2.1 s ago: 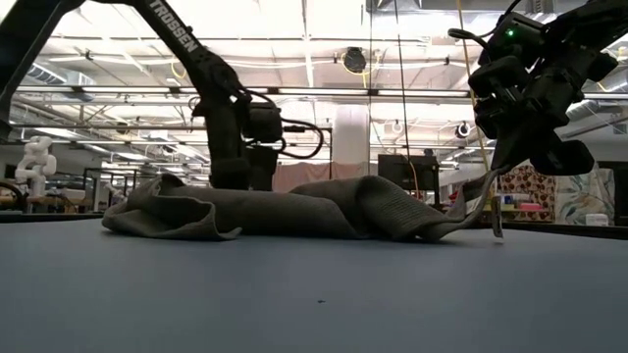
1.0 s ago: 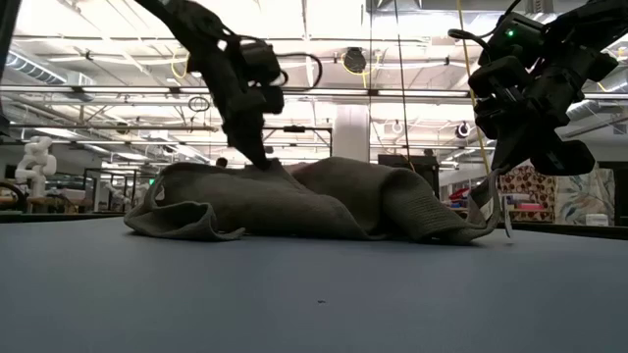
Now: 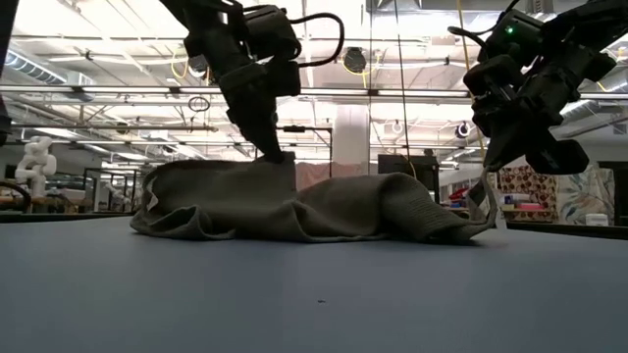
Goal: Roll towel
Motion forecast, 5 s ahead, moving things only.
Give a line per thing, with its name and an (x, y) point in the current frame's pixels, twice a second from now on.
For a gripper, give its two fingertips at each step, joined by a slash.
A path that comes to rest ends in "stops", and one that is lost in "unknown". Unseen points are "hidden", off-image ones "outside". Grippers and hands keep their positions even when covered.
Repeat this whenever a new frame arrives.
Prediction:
grey-green towel: (302, 204) (304, 208) (304, 208) (304, 208) (304, 208) (304, 208) (304, 208) (311, 175) (346, 124) (352, 76) (342, 94)
left gripper: (277, 162)/(282, 160) (267, 202)/(273, 198) (232, 196)/(240, 189) (223, 193)/(236, 190) (221, 193)/(235, 192) (230, 197)/(240, 195) (239, 201)/(244, 198) outside outside outside outside
right gripper: (484, 168)/(490, 172) (483, 168)/(489, 172) (482, 169)/(488, 172) (482, 169)/(488, 172) (482, 168)/(488, 171) (482, 168)/(488, 171) (482, 167)/(488, 171) (467, 71)/(472, 74) outside outside outside

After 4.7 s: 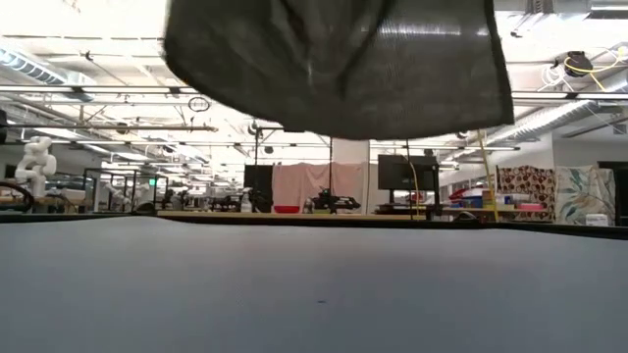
grey-green towel: (341, 61) (343, 116) (334, 155) (309, 170) (310, 188) (325, 205) (321, 209) (294, 218) (315, 229) (324, 233) (324, 233)
left gripper: outside outside outside (197, 3)/(203, 2) (202, 53)/(207, 52) (211, 122)/(215, 122) (221, 133)/(225, 132) (216, 134)/(222, 132) (222, 137)/(232, 134) (202, 172)/(214, 168) (141, 217)/(153, 215)
right gripper: outside outside outside (465, 37)/(470, 38) (467, 74)/(472, 75) (468, 127)/(472, 127) (460, 143)/(467, 142) (465, 151)/(480, 147) (467, 153)/(484, 154) (476, 170)/(493, 175) (508, 210)/(527, 214)

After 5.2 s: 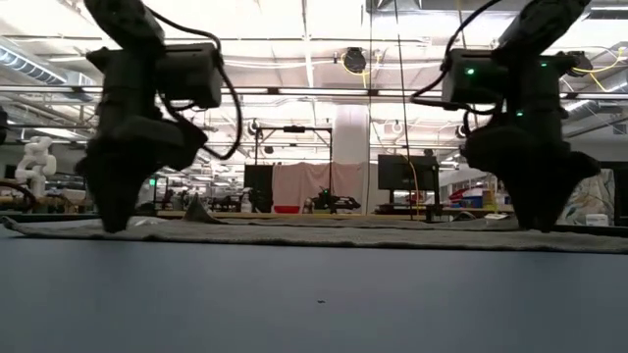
left gripper: (111, 232)/(123, 230) (68, 226)/(80, 225) (82, 206)/(95, 200) (82, 228)/(95, 226) (22, 234)/(29, 229) (37, 215)/(42, 207) (100, 184)/(107, 176) (162, 153)/(172, 145) (182, 150)/(191, 144) (172, 166)/(178, 163) (165, 187)/(172, 186)
right gripper: (525, 228)/(546, 232) (552, 227)/(576, 231) (533, 210)/(562, 219) (549, 238)/(566, 241) (604, 247)/(609, 250) (587, 220)/(589, 227) (518, 175)/(524, 186) (449, 130)/(459, 146) (422, 107)/(432, 125) (421, 99)/(430, 118) (407, 56)/(413, 77)

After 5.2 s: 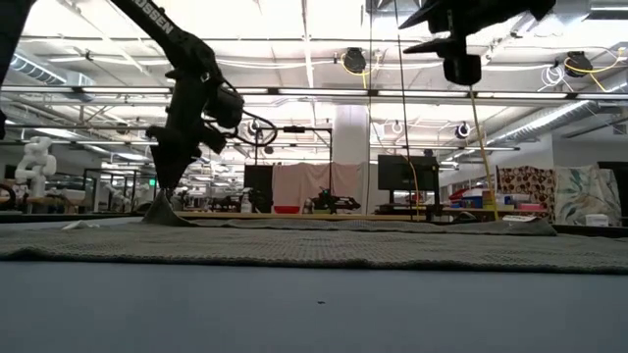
grey-green towel: (322, 244) (322, 244) (317, 242) (313, 241) (311, 239) (310, 238) (311, 238) (312, 238) (312, 238) (312, 238) (319, 217)
left gripper: (162, 196)/(171, 197) (159, 207)/(165, 206) (158, 192)/(162, 191) (156, 182)/(160, 182) (157, 181)/(162, 181) (161, 182)/(166, 182) (162, 182)/(167, 182) (163, 182)/(168, 182) (162, 182)/(167, 182) (161, 182)/(166, 182) (163, 138)/(168, 138)
right gripper: (397, 28)/(402, 52) (396, 16)/(402, 39) (471, 96)/(482, 104) (508, 163)/(521, 161) (497, 196)/(507, 194) (503, 207)/(512, 206) (512, 219)/(524, 214) (519, 230)/(533, 224) (506, 234)/(523, 230) (503, 232)/(510, 231) (519, 178)/(525, 178)

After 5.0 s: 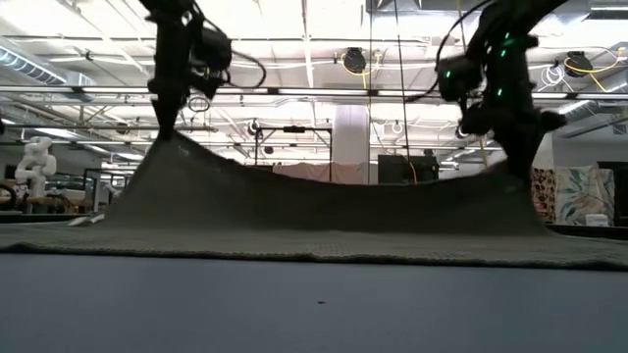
grey-green towel: (319, 217) (334, 199) (332, 184) (336, 192) (336, 197) (332, 196) (327, 204) (321, 231) (319, 241) stops
left gripper: (163, 138)/(168, 138) (155, 91)/(161, 91) (125, 41)/(132, 41) (112, 80)/(118, 79) (95, 100)/(101, 99) (83, 91)/(90, 89) (80, 96)/(87, 94) (75, 95)/(82, 92) (75, 98)/(83, 96) (31, 132)/(42, 131) (0, 161)/(8, 158)
right gripper: (519, 178)/(525, 178) (555, 122)/(563, 121) (608, 94)/(617, 93) outside outside outside outside outside outside outside outside

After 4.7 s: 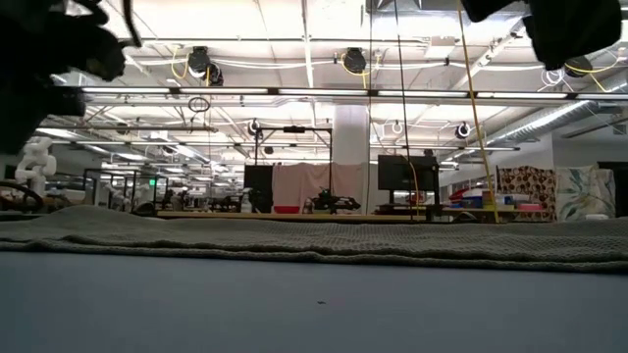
grey-green towel: (319, 241) (319, 241) (319, 241) (317, 241) (315, 241) (311, 242) (304, 241) (299, 241) (307, 246) stops
left gripper: (0, 153)/(14, 152) (0, 166)/(4, 162) outside outside outside outside outside outside outside outside (81, 142)/(90, 138)

